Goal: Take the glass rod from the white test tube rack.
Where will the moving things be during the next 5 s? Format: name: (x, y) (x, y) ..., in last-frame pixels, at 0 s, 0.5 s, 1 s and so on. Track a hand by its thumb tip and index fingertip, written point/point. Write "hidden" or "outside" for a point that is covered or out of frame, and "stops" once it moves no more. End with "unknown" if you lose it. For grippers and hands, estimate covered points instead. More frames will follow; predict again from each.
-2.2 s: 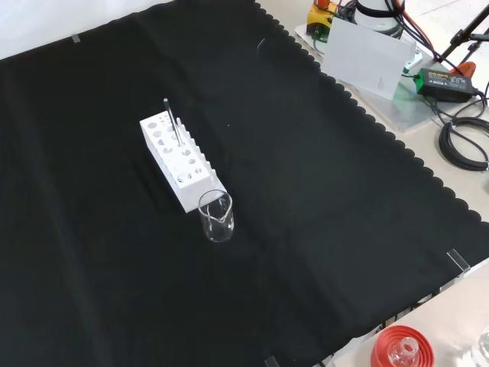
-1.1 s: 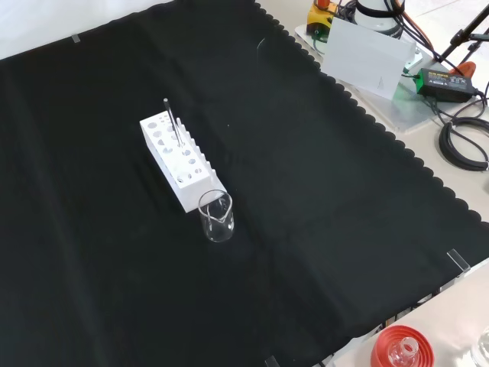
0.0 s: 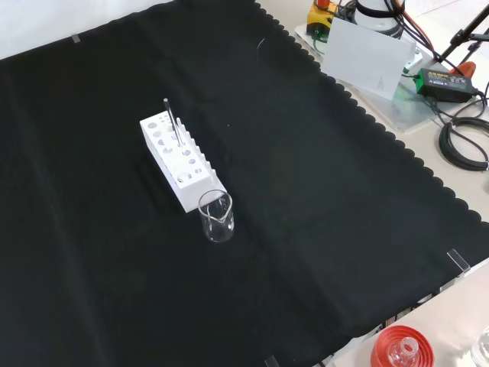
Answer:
white and black robot hand: outside outside outside outside outside (218, 26)/(150, 20) (213, 45)/(146, 45) (208, 60)/(144, 64) (206, 69)/(144, 75) (205, 79)/(144, 87) (203, 89)/(144, 99)

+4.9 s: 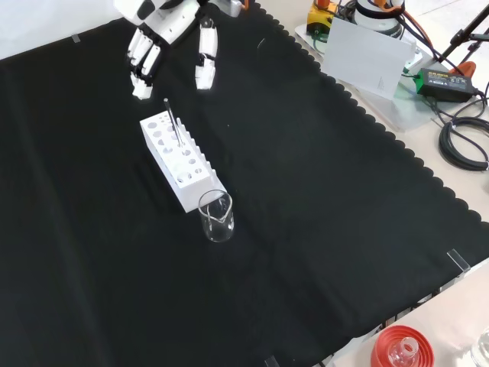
white and black robot hand: (203, 86)/(144, 96) (204, 98)/(147, 109) (204, 103)/(150, 116) (204, 109)/(152, 122) (202, 112)/(154, 125) (199, 113)/(155, 125) (192, 114)/(154, 124) (184, 113)/(154, 121) (180, 112)/(155, 120) (180, 112)/(159, 119) (181, 111)/(165, 118)

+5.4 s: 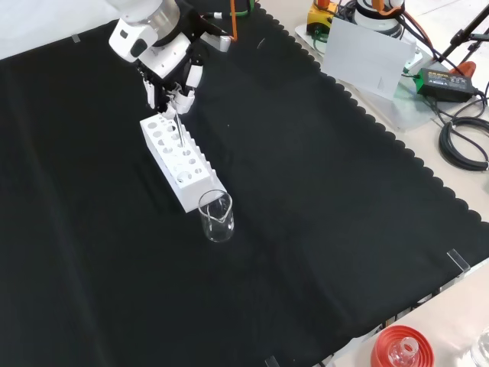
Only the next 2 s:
clear glass rod: (180, 131) (178, 126) (178, 116) (180, 106) (183, 98)
white and black robot hand: (181, 111)/(170, 116) (179, 102)/(168, 107) (180, 91)/(167, 95) (185, 78)/(171, 82) (189, 68)/(174, 72)

